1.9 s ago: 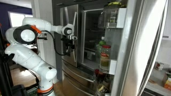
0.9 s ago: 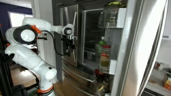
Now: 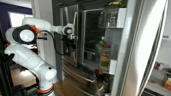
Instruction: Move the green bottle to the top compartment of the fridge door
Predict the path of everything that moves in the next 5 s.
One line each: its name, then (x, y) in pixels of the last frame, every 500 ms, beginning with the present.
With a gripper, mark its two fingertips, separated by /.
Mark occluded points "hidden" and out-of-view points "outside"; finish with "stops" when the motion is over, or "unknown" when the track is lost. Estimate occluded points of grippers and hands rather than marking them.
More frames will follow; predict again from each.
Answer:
gripper: (73, 52)/(69, 50) (83, 50)/(78, 50) (90, 43)/(85, 46) (93, 41)/(89, 46) (95, 39)/(91, 44) (97, 39)/(94, 43) (98, 39)/(95, 43) (98, 39)/(95, 42) (100, 39)/(97, 41) (103, 41)/(100, 42) (104, 44)/(100, 44)

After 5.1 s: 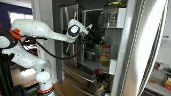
green bottle: (102, 47) (103, 47) (102, 45) (100, 43) (98, 41) (92, 35) (87, 28) (86, 23) (85, 14) (91, 4) (97, 1)
gripper: (104, 44)/(100, 45) (105, 45)/(102, 45) (104, 43)/(101, 45) (101, 38)/(99, 42) (97, 35)/(96, 41) (90, 30)/(90, 37) (85, 20)/(85, 27) (84, 15)/(84, 22) (83, 10)/(84, 18) outside/(89, 6) outside/(94, 0)

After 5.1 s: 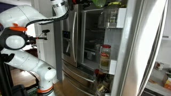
green bottle: (98, 1) (99, 1) (101, 2) (102, 2) (104, 3) (106, 2) (106, 3) stops
gripper: outside outside/(96, 3) outside outside outside outside outside outside outside/(103, 0) outside/(101, 4) outside/(102, 5)

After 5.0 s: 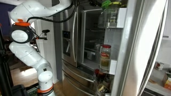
green bottle: (106, 5) (108, 4) (109, 4) (109, 4) (110, 4) (111, 4) (113, 4) (116, 5) stops
stainless steel fridge door with shelves: (130, 49) (133, 49) (134, 49) stops
gripper: outside/(102, 5) (104, 2)/(104, 2) (105, 0)/(105, 0) (105, 0)/(105, 1) (105, 3)/(105, 3) (106, 5)/(106, 6) (108, 3)/(108, 3) (109, 4)/(109, 4) (106, 1)/(105, 5) (94, 2)/(94, 10) (87, 9)/(88, 16)

